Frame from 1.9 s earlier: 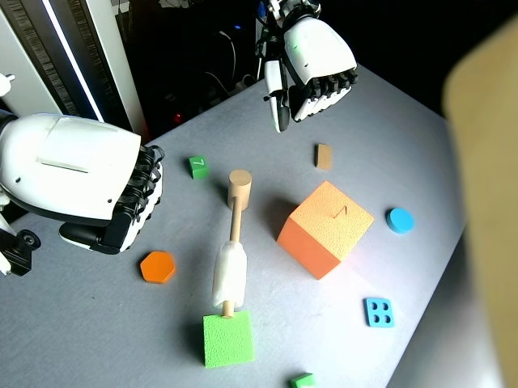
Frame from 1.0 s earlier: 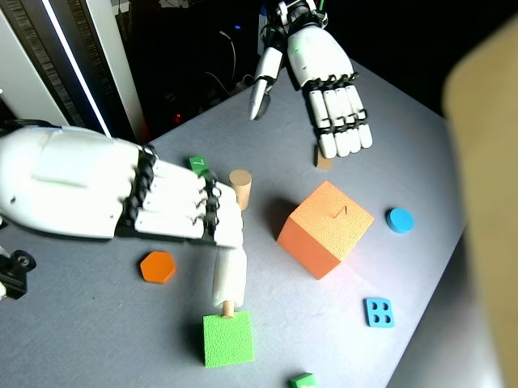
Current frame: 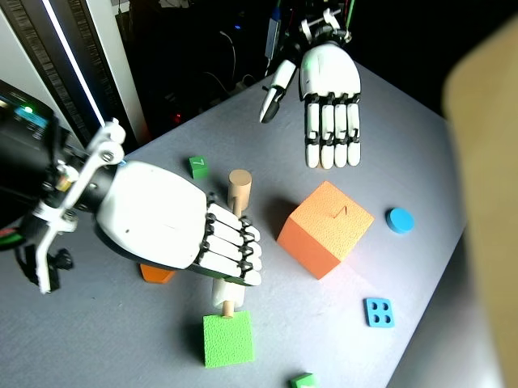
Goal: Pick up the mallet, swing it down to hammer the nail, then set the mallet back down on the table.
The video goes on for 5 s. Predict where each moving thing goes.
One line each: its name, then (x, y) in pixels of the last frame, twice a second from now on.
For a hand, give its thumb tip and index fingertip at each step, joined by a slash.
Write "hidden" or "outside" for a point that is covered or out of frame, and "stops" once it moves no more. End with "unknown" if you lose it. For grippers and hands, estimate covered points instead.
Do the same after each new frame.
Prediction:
wooden mallet with white grip: (233, 247) (233, 247) (233, 247) (233, 247) (233, 247) (233, 247) (233, 247) (238, 247) (235, 246) (224, 243) (208, 237)
left robot hand: (206, 218)/(256, 234) (227, 235)/(272, 254) (243, 245)/(285, 258) (251, 251)/(291, 261) (253, 254)/(288, 263) (252, 256)/(287, 264) (250, 257)/(283, 264) (249, 257)/(271, 261) (242, 253)/(254, 255) (231, 246)/(241, 247) (216, 236)/(228, 238)
right robot hand: (264, 121)/(312, 166) (265, 130)/(310, 174) (271, 140)/(316, 185) (269, 145)/(314, 191) (269, 149)/(315, 195) stops

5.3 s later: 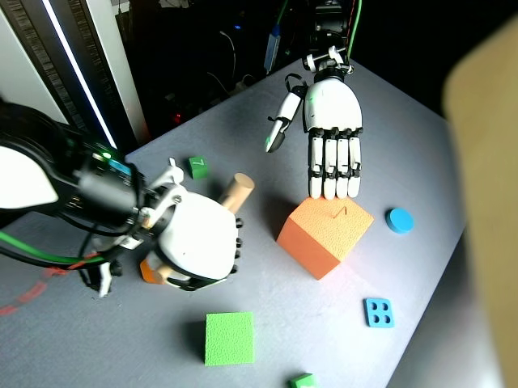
wooden mallet with white grip: (197, 234) (167, 238) (223, 239) (280, 233) (293, 236) (304, 228) (289, 243) (272, 260) (270, 263) (242, 265) (203, 241)
thin nail: (341, 212) (341, 212) (341, 212) hidden (341, 212) hidden hidden hidden hidden hidden (330, 220)
left robot hand: (206, 230)/(220, 233) (186, 226)/(210, 239) (244, 228)/(268, 243) (294, 219)/(319, 229) (301, 221)/(323, 232) (312, 214)/(332, 226) (291, 226)/(312, 243) (270, 240)/(292, 262) (268, 241)/(292, 265) (245, 245)/(270, 269) (210, 231)/(233, 247)

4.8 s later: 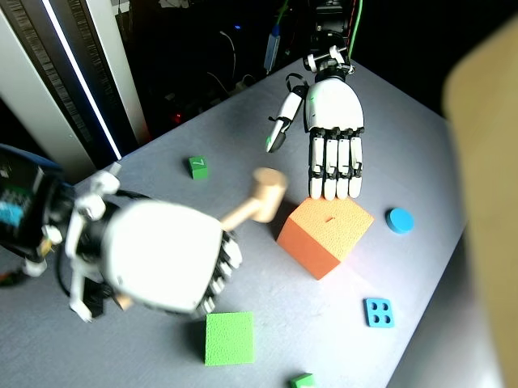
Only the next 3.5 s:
wooden mallet with white grip: (197, 247) (212, 233) (224, 224) (230, 231) (229, 237) stops
left robot hand: (206, 235)/(231, 257) (217, 224)/(235, 233) (230, 219)/(253, 224) (233, 214)/(259, 222) (222, 214)/(255, 232) (209, 205)/(248, 237) (190, 203)/(231, 235) (166, 206)/(208, 231)
right robot hand: (270, 151)/(316, 197) (273, 151)/(320, 198) (283, 140)/(337, 187) (279, 126)/(334, 176) (266, 118)/(316, 169) (262, 116)/(311, 168) (260, 119)/(305, 162) (257, 124)/(297, 153)

